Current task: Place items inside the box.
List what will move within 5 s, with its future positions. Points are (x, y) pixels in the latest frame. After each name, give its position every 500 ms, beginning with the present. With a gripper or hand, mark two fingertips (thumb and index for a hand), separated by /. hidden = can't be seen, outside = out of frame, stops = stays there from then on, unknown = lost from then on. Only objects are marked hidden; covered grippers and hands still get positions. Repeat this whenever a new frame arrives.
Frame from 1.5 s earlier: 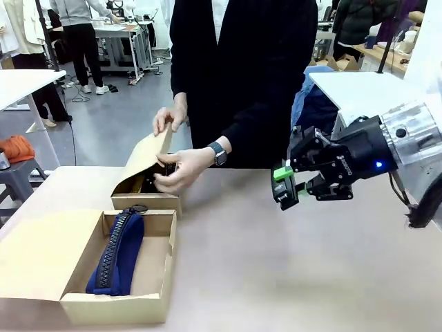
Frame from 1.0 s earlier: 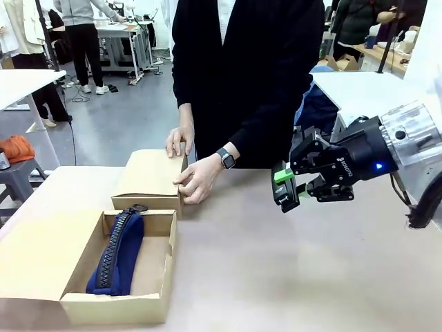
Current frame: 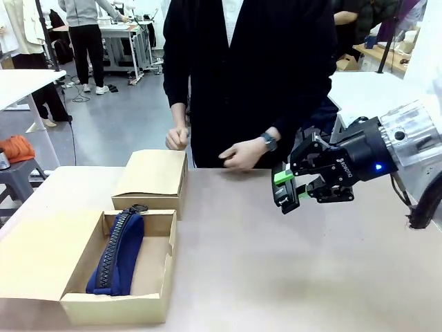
black stapler: (285, 189) (237, 208) (189, 228) (150, 245) (151, 255) (151, 264) (151, 268) stops
hand on the left: (184, 143)/(179, 146) (180, 148)/(175, 152) (176, 153)/(170, 158) (175, 157)/(170, 164) (189, 162)/(184, 169) (204, 167)/(199, 174) (210, 169)/(205, 176) stops
hand on the right: (219, 157)/(224, 165) outside outside outside outside (299, 169)/(302, 176) stops
robot's right gripper: (286, 197)/(274, 182) (204, 221)/(188, 209) (160, 238)/(143, 233) (164, 244)/(128, 236) (160, 240)/(122, 230) (177, 206)/(139, 185) (325, 193)/(320, 153) (416, 226)/(424, 189) (416, 249)/(421, 218) (418, 243)/(424, 211) (418, 244)/(424, 211)

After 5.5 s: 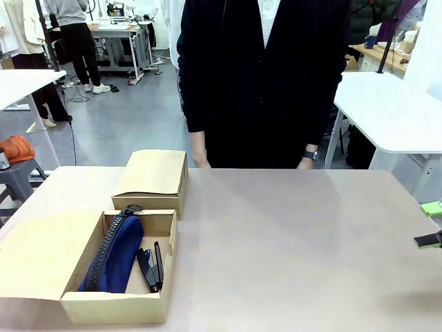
cardboard box with hinged lid: (90, 266) (90, 266) (90, 266) (90, 266) (90, 266) (89, 266) (89, 262) (89, 252) (107, 249) (122, 264) (123, 265)
robot's left gripper: outside (38, 202)/(44, 188) (39, 204)/(42, 188) outside/(11, 195) outside outside/(14, 236) outside/(26, 232) outside/(24, 205) (34, 238)/(66, 202) (103, 265)/(128, 231) (113, 269)/(135, 238)

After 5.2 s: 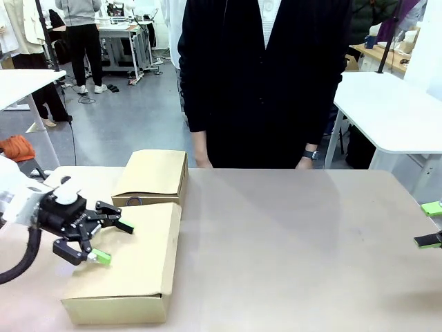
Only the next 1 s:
robot's left gripper: (111, 264)/(133, 233) outside/(39, 207) outside/(18, 191)

